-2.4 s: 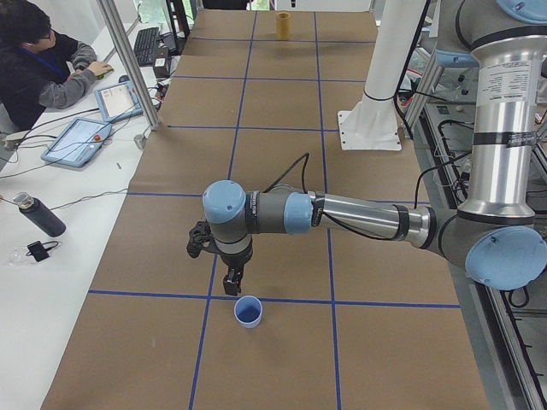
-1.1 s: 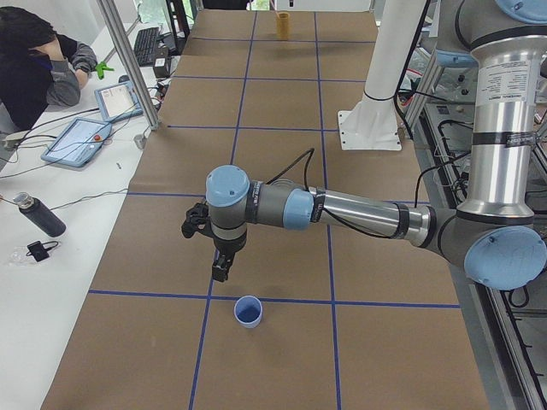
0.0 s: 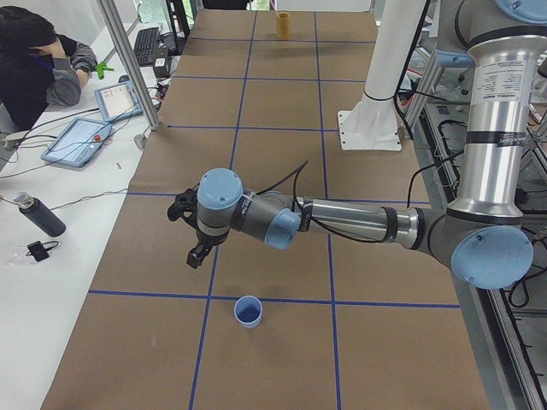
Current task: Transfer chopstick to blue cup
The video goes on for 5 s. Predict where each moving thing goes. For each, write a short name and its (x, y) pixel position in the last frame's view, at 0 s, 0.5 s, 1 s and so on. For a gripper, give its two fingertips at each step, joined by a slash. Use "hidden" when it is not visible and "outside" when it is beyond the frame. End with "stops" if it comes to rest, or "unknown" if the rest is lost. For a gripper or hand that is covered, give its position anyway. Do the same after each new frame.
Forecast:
blue cup: (248, 312) (248, 312) (248, 312) (248, 312) (246, 288) (244, 247) (241, 206) (254, 159) (265, 124) (274, 114) (275, 115)
robot's left gripper: (198, 262)/(218, 238) (209, 309)/(228, 282) (221, 332)/(238, 305) (230, 334)/(246, 308) (237, 323)/(243, 315) (236, 281)/(237, 280) (233, 210)/(234, 209) (244, 156)/(245, 155) (267, 125)/(267, 124) (274, 117)/(274, 116) (274, 121)/(274, 120)

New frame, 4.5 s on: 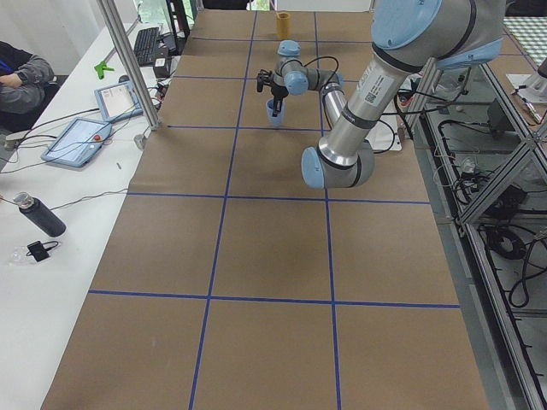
robot's left gripper: (274, 117)/(274, 117) (274, 121)/(274, 120) (273, 121)/(273, 116) (260, 120)/(262, 105) (230, 157)/(241, 141) (190, 238)/(210, 218) (191, 267)/(212, 244) (194, 270)/(215, 247) stops
robot's right gripper: (278, 1)/outside (277, 1)/outside (277, 1)/outside (277, 1)/outside (277, 1)/outside (278, 3)/outside (273, 6)/outside (270, 8)/(272, 3) (269, 9)/(270, 5) (270, 5)/(270, 4) outside

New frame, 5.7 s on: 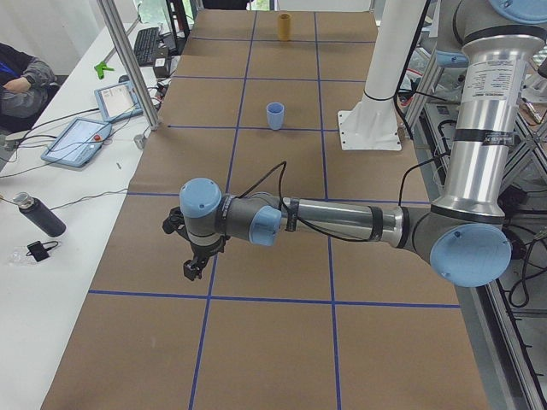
pink chopstick: hidden hidden hidden hidden (260, 64) (264, 77) (267, 90) (269, 98) stops
robot's left gripper: (199, 276)/(220, 253) (207, 285)/(227, 261) (224, 303)/(239, 275) (229, 302)/(242, 272) (230, 302)/(242, 272) (230, 302)/(242, 272) (229, 302)/(242, 272) (229, 302)/(242, 272) (230, 302)/(242, 273) (234, 309)/(246, 279) (244, 307)/(251, 276)
robot's right gripper: outside outside outside (246, 19)/(246, 19) (248, 44)/(250, 43) (251, 60)/(253, 59) (258, 71)/(259, 71) (259, 77)/(262, 75) (246, 67)/(257, 60) (235, 48)/(244, 38) (242, 27)/(244, 17)

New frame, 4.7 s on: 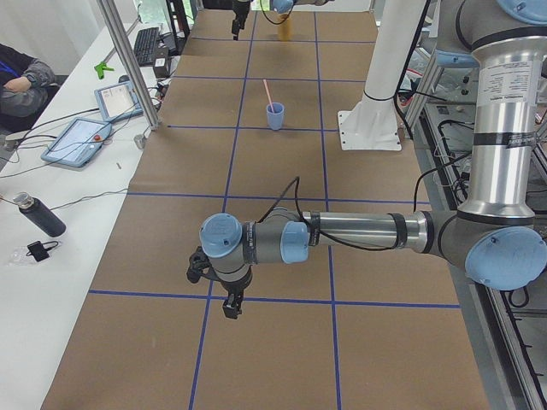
robot's left gripper: (238, 311)/(248, 280) (245, 304)/(253, 273) (242, 293)/(252, 262) stops
robot's right gripper: (236, 41)/(242, 31) (247, 18)/(248, 8) (266, 7)/outside (280, 9)/(280, 0) stops

